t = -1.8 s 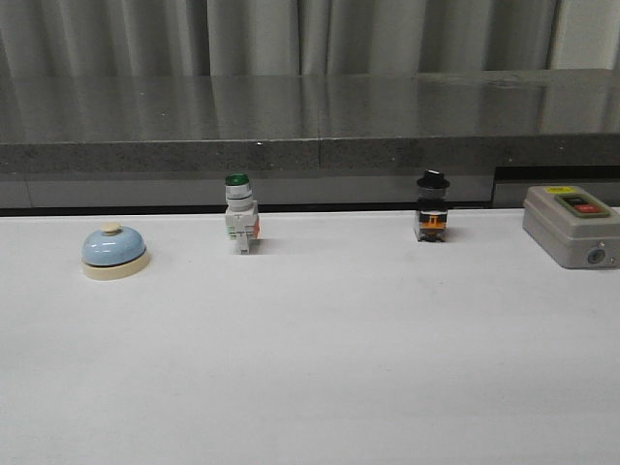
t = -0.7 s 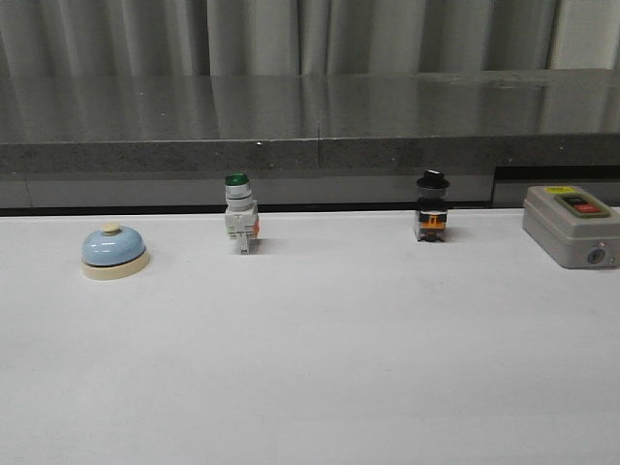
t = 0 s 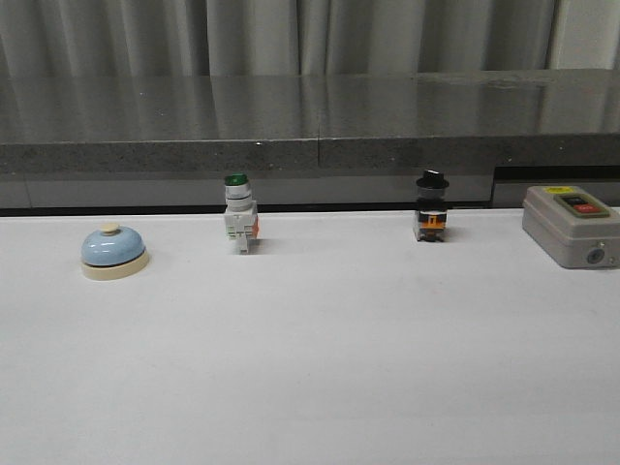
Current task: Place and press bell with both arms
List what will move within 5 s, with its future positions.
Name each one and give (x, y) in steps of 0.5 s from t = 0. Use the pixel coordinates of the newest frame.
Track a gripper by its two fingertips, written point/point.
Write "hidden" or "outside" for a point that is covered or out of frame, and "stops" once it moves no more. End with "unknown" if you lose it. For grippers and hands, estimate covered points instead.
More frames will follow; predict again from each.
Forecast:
blue bell with cream base: (114, 252) (114, 252) (114, 252) (114, 252) (114, 252) (114, 252) (124, 253) (209, 250) (281, 253) (297, 280) (313, 307)
robot's left gripper: outside outside outside (49, 169)/(120, 171) (95, 232)/(159, 234) (107, 261)/(165, 263) (115, 261)/(157, 263) (165, 222)/(208, 226) (293, 269)/(340, 284) (308, 313)/(361, 335) (316, 272)/(358, 286)

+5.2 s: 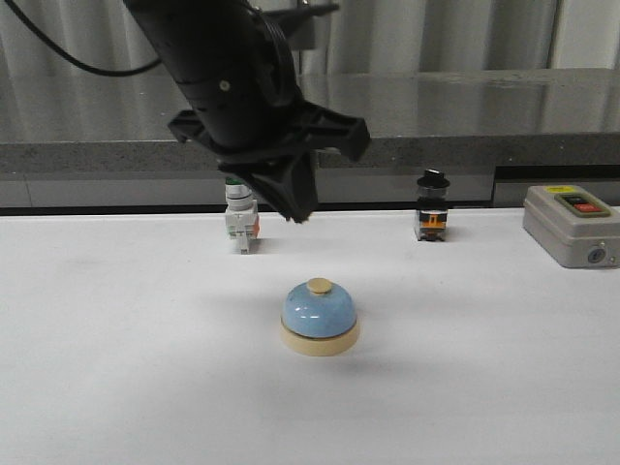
robot's left gripper: (307, 218)/(314, 220) (159, 126)/(159, 126) outside outside outside stops

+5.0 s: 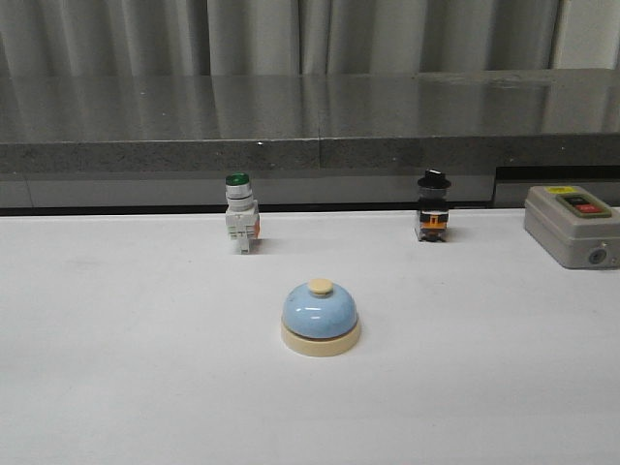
robot's right gripper: outside (554, 110)/(554, 110) (373, 194)/(373, 194) (329, 272)/(329, 272) (332, 261)/(332, 261) (529, 185)/(529, 185) outside outside stops

